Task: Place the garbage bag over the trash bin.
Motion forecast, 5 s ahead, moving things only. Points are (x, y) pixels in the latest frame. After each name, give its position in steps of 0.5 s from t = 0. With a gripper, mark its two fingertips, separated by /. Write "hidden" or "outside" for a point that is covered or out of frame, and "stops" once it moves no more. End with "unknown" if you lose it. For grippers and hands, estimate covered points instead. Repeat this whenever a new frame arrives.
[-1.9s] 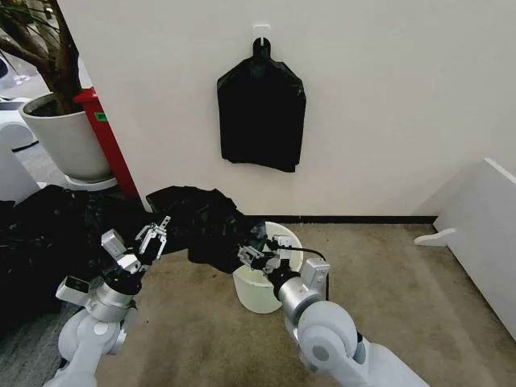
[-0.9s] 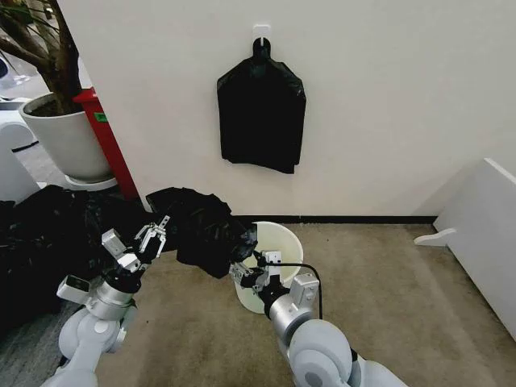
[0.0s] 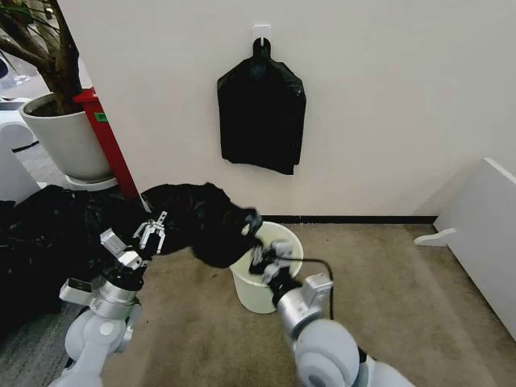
black garbage bag: (206, 222) (227, 210) (246, 222) (253, 233) (259, 245) (264, 256) (268, 264) (264, 268) (263, 265) stops
robot's left gripper: (169, 201)/(169, 201) (189, 213)/(189, 213) (212, 219)/(212, 219) (216, 235)/(216, 235) (236, 260)/(236, 260) (223, 263)/(223, 263) (230, 271)/(230, 271) (226, 277)/(226, 277) (220, 268)/(220, 268) (206, 269)/(217, 270) (171, 256)/(199, 263)
robot's right gripper: (248, 235)/(248, 235) (263, 200)/(263, 200) (273, 199)/(273, 199) (284, 215)/(283, 215) (301, 256)/(301, 256) (308, 276)/(308, 276) (311, 287)/(311, 287) (313, 286)/(313, 286) (316, 275)/(316, 275) (318, 276)/(308, 281) (316, 272)/(291, 292)

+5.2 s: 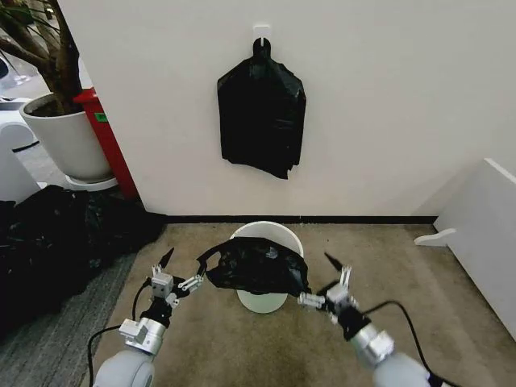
black garbage bag: (260, 267) (260, 267) (260, 267) (262, 266) (269, 264) (274, 261) (275, 257) (275, 253) stops
white trash bin: (264, 266) (264, 266) (264, 266) (269, 266) (279, 265) (287, 264) stops
robot's left gripper: (174, 251)/(204, 259) (171, 238)/(202, 244) (169, 245)/(201, 249) (168, 251)/(201, 255) (168, 252)/(200, 255) (167, 254)/(200, 256) (167, 257)/(199, 258) (169, 257)/(200, 259) (168, 257)/(200, 257) (201, 259)/(227, 253) (245, 261)/(270, 255)
robot's right gripper: (321, 253)/(292, 273) (301, 223)/(278, 234) (299, 220)/(283, 232) (292, 230)/(285, 234) (301, 240)/(299, 240) (324, 254)/(323, 254) (336, 251)/(330, 246) (300, 221)/(277, 224) (297, 232)/(278, 239) (294, 229)/(290, 231) (294, 226)/(294, 226)

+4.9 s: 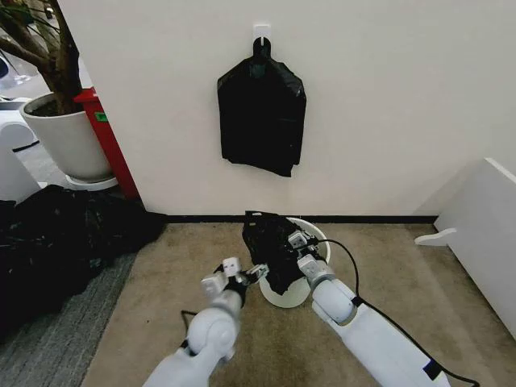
black garbage bag: (272, 250) (273, 250) (276, 248) (274, 248) (262, 247) (249, 246) (241, 246) (242, 245) (250, 244) (254, 244) (250, 235)
white trash bin: (290, 262) (290, 262) (292, 262) (291, 262) (276, 257) (261, 253) (251, 250) (250, 252) (254, 257) (253, 254) (250, 244)
robot's left gripper: (241, 265)/(266, 259) (247, 252)/(271, 245) (259, 251)/(273, 248) (253, 261)/(254, 261) (235, 248)/(236, 248) (222, 229)/(223, 229) (216, 229)/(217, 229) (216, 229)/(217, 230) (223, 234)/(224, 234) (220, 226)/(221, 227) (215, 219)/(216, 219)
robot's right gripper: (294, 225)/(294, 225) (295, 225)/(295, 225) (295, 226)/(295, 226) (298, 223)/(298, 223) (294, 232)/(290, 234) (286, 222)/(266, 232) (271, 227)/(259, 235) (270, 227)/(270, 228) (288, 217)/(288, 217) (296, 236)/(296, 236) (301, 227)/(293, 231)

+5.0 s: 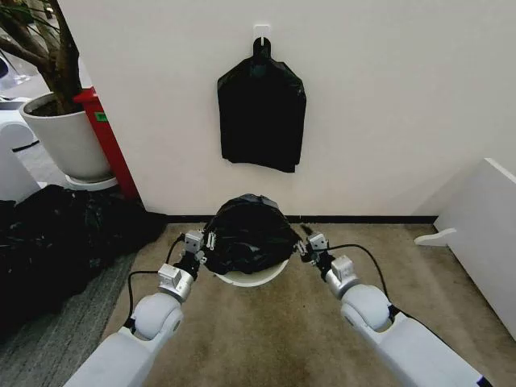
black garbage bag: (250, 235) (251, 232) (252, 230) (252, 228) (250, 225) (240, 221) (243, 222) (251, 217) (253, 223) (263, 233) (271, 242)
white trash bin: (250, 244) (250, 241) (251, 238) (251, 237) (249, 233) (240, 224) (243, 223) (251, 219) (253, 225) (263, 235) (271, 245)
robot's left gripper: (215, 219)/(216, 219) (206, 212)/(207, 213) (216, 215)/(217, 215) (219, 214)/(220, 214) (212, 210)/(213, 210) (199, 202)/(200, 202) (205, 203)/(206, 203) (211, 207)/(211, 207) (207, 205)/(208, 205) (229, 217)/(230, 217) (235, 225)/(236, 225)
robot's right gripper: (301, 227)/(293, 231) (299, 216)/(276, 233) (263, 239)/(248, 251) (263, 243)/(256, 247) (260, 248)/(260, 248) (262, 271)/(262, 272) (264, 273)/(264, 274) (289, 250)/(289, 250) (275, 271)/(270, 286) (264, 224)/(261, 226) (269, 231)/(269, 231)

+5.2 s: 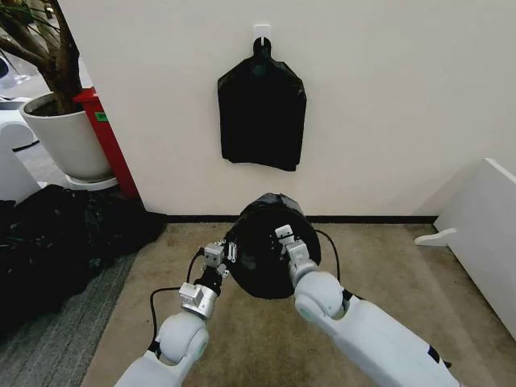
robot's left gripper: (235, 227)/(236, 227) (232, 229)/(233, 229) (237, 227)/(237, 227) (234, 226)/(235, 226) (238, 229)/(238, 230) (237, 230)/(238, 231) (237, 230)/(238, 230) (237, 230)/(238, 230) (235, 229)/(236, 229) (233, 228)/(234, 228) (225, 232)/(225, 232)
robot's right gripper: (274, 230)/(274, 230) (278, 223)/(278, 223) (271, 251)/(271, 251) (279, 234)/(279, 234) (259, 232)/(259, 232) (283, 227)/(283, 227) (265, 238)/(265, 239) (278, 229)/(278, 229) (272, 250)/(272, 250) (272, 235)/(272, 235) (255, 223)/(242, 233)

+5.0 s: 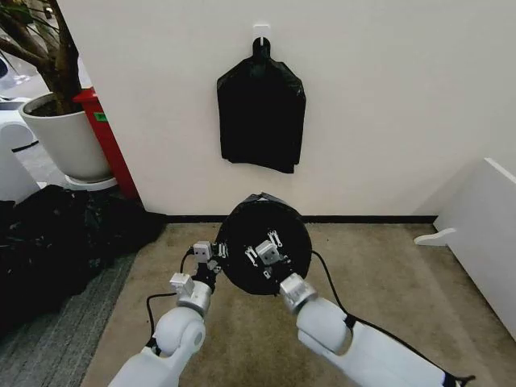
black garbage bag: (264, 244) (256, 246) (258, 248) (258, 251) (257, 255) (253, 256) (254, 254) (249, 245) (244, 236) (241, 231) (242, 243)
white trash bin: (264, 246) (257, 246) (260, 244) (260, 246) (260, 248) (256, 249) (256, 248) (251, 241) (245, 235) (241, 232) (242, 245)
robot's left gripper: (225, 232)/(225, 232) (222, 232)/(222, 232) (226, 220)/(226, 220) (227, 224)/(227, 224) (225, 224)/(225, 224) (221, 225)/(222, 225) (224, 223)/(224, 223) (223, 225)/(223, 226) (209, 237)/(209, 237) (210, 240)/(210, 239) (198, 234)/(198, 234)
robot's right gripper: (255, 223)/(242, 233) (276, 183)/(244, 202) (286, 181)/(262, 206) (296, 183)/(274, 209) (298, 184)/(282, 213) (301, 169)/(279, 194) (294, 190)/(278, 218) (311, 176)/(291, 200) (317, 154)/(283, 171) (291, 197)/(261, 219) (299, 219)/(275, 240)

